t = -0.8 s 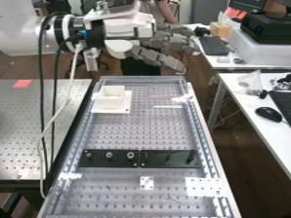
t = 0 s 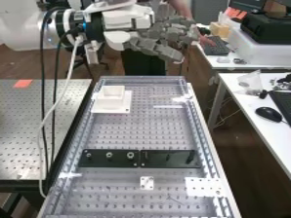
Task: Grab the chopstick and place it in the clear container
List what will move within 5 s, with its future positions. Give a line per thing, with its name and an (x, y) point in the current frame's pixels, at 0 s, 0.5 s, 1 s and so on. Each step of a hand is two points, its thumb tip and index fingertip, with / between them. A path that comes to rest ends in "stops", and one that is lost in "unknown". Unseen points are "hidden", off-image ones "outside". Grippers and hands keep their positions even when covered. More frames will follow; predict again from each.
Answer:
five-fingered robot hand: (182, 59)/(197, 40) (183, 72)/(200, 55) (184, 81)/(201, 65) (183, 84)/(201, 67) (183, 85)/(201, 68) (185, 82)/(202, 65) (190, 75)/(205, 58) (193, 70)/(208, 52) (192, 69)/(208, 52) stops
human hand: (203, 46)/(215, 44) (210, 54)/(221, 52) (215, 59)/(224, 56) (215, 59)/(224, 56) (212, 56)/(220, 55) (207, 52)/(215, 52) (205, 50)/(213, 49) (203, 48)/(212, 47) stops

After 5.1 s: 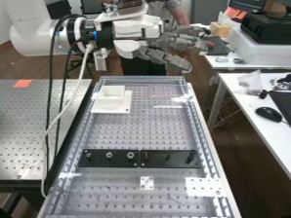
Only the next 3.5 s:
five-fingered robot hand: (190, 68)/(206, 50) (189, 67)/(205, 49) (189, 67)/(205, 49) (189, 66)/(205, 48) (182, 68)/(200, 50) (169, 53)/(189, 35) (161, 43)/(181, 25) (159, 43)/(177, 26)

